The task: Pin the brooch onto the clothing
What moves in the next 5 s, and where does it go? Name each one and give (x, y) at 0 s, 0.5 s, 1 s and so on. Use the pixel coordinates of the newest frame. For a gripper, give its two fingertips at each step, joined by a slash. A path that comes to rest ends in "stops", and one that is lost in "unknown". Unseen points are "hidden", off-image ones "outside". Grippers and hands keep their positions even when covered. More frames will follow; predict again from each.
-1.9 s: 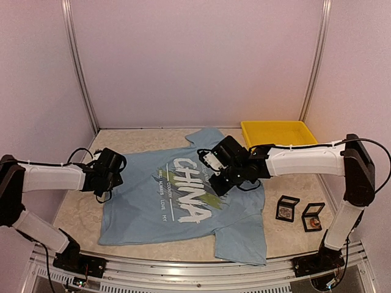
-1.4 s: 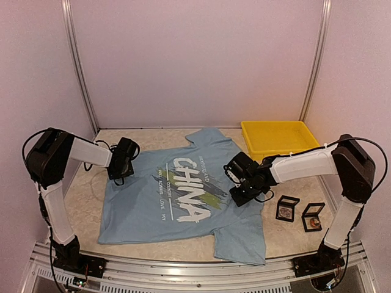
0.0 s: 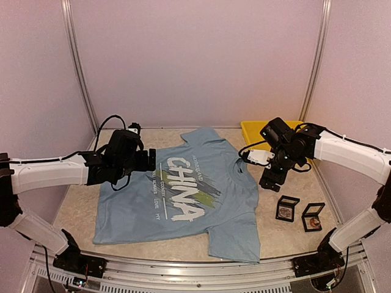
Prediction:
black hinged display box: (287, 208) (287, 208) (287, 208) (286, 207) (281, 198) (275, 189) (271, 183) stops
round brooch: (285, 212) (285, 212) (285, 212) (284, 211) (279, 202) (274, 193) (271, 186) (271, 186) (271, 186) (271, 186) hidden
robot's left gripper: (129, 153)/(154, 155) (130, 157)/(155, 160) (128, 156)/(153, 160) (126, 159)/(151, 163) (126, 159)/(151, 164) (125, 159)/(150, 164) (125, 160)/(150, 165) (132, 160)/(156, 166) (132, 145)/(156, 148) (132, 147)/(156, 149) (126, 149)/(150, 150)
robot's right gripper: (263, 187)/(272, 164) (288, 209)/(292, 188) (288, 199)/(289, 190) (286, 199)/(287, 196) (282, 194)/(282, 193) (275, 182)/(275, 181) (270, 176)/(270, 170) (259, 165)/(265, 143) (244, 150)/(260, 138) (261, 179)/(278, 179) (261, 190)/(277, 189)

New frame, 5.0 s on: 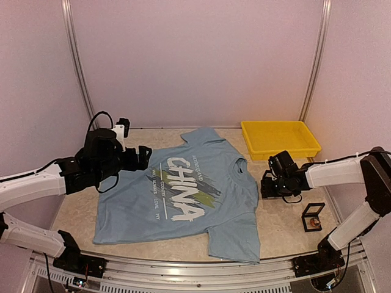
round brooch: hidden hidden hidden hidden hidden hidden hidden hidden (231, 171) (216, 175) (212, 177)
robot's left gripper: (127, 149)/(151, 150) (125, 150)/(149, 151) (124, 151)/(148, 151) (125, 152)/(148, 153) (125, 152)/(148, 153) (124, 152)/(148, 153) (127, 146)/(150, 148) (153, 142)/(173, 156) (196, 162)/(203, 187) (201, 169)/(203, 179) (202, 172)/(204, 179)
robot's right gripper: (261, 190)/(277, 189) (262, 184)/(276, 183) (261, 185)/(273, 183) (262, 184)/(270, 183) (266, 182)/(269, 181) (267, 181)/(268, 181) (260, 176)/(261, 176) (248, 165)/(248, 165) (230, 165)/(230, 164) (211, 170)/(211, 169) (207, 173)/(207, 172)

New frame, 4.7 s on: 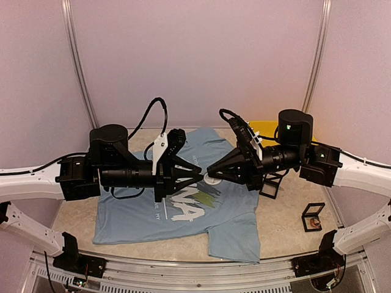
round brooch: (213, 178) (212, 177) (203, 169) (189, 158) (182, 158) (185, 162) (186, 167) stops
robot's left gripper: (201, 171)/(203, 177) (206, 177)/(206, 178) (203, 179)/(203, 180) (184, 160)/(185, 160) (177, 163)/(177, 163) (182, 167)/(182, 167) (184, 174)/(184, 174) (184, 176)/(184, 176) (184, 177)/(184, 177) (185, 177)/(185, 177) (181, 173)/(181, 173)
robot's right gripper: (209, 173)/(208, 172) (207, 172)/(206, 171) (216, 180)/(215, 149) (226, 167)/(233, 143) (222, 170)/(230, 150) (213, 180)/(210, 159) (196, 171)/(193, 157) (189, 172)/(186, 163) (188, 174)/(187, 171) (190, 183)/(186, 169) (196, 172)/(194, 159)

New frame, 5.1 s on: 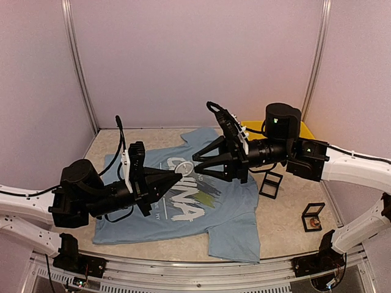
round brooch: (185, 169) (186, 170) (195, 159) (215, 172) (229, 172) (229, 172) (227, 178) (221, 191) (217, 197) (215, 199) (214, 201)
robot's left gripper: (181, 174)/(181, 174) (183, 176)/(183, 176) (169, 160)/(182, 172) (167, 180)/(183, 189) (208, 194)/(216, 209) (214, 205)/(217, 212) (209, 209)/(209, 209) (212, 205)/(212, 205) (211, 204)/(211, 204) (211, 203)/(211, 203) (206, 193)/(209, 203)
robot's right gripper: (195, 170)/(193, 159) (191, 169)/(190, 168) (200, 158)/(200, 158) (220, 174)/(220, 174) (231, 172)/(231, 172) (231, 171)/(232, 171) (229, 179)/(230, 179) (220, 194)/(220, 193) (220, 199)/(220, 198) (219, 202)/(219, 202) (217, 203)/(217, 202)

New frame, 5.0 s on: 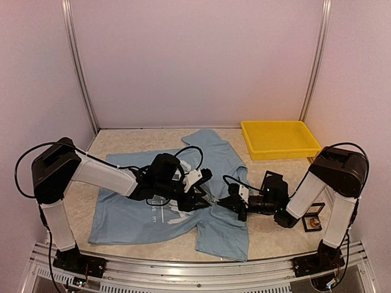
robot's right gripper: (218, 203)/(218, 203) (216, 203)/(216, 202) (216, 203)/(216, 202) (216, 204)/(217, 196) (219, 204)/(221, 199) (220, 204)/(220, 204) (218, 208)/(221, 198) (213, 204)/(213, 195) (212, 201)/(212, 196) stops

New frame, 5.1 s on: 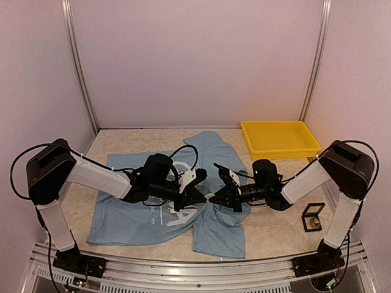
blue printed T-shirt: (176, 195) (176, 195) (176, 195) (176, 195) (176, 195) (176, 195) (176, 194) (174, 187) stops
round brooch: (210, 196) (210, 195) (211, 195) (212, 195) hidden (214, 215) (214, 213) (210, 202) stops
robot's left gripper: (206, 200)/(206, 200) (206, 198)/(206, 198) (207, 198)/(207, 198) (207, 198)/(207, 198) (204, 200)/(206, 211) (191, 201)/(193, 220) (145, 178)/(155, 181) (135, 168)/(146, 167) (138, 152)/(158, 154) (149, 161)/(170, 170) (152, 164)/(172, 175)
robot's right gripper: (210, 200)/(210, 198) (211, 197)/(211, 197) (212, 197)/(213, 194) (215, 200)/(217, 190) (224, 192)/(229, 182) (226, 168)/(228, 168) (223, 169)/(224, 169) (220, 157)/(222, 156) (227, 138)/(236, 125) (285, 192)/(285, 171) (311, 212)/(309, 194)

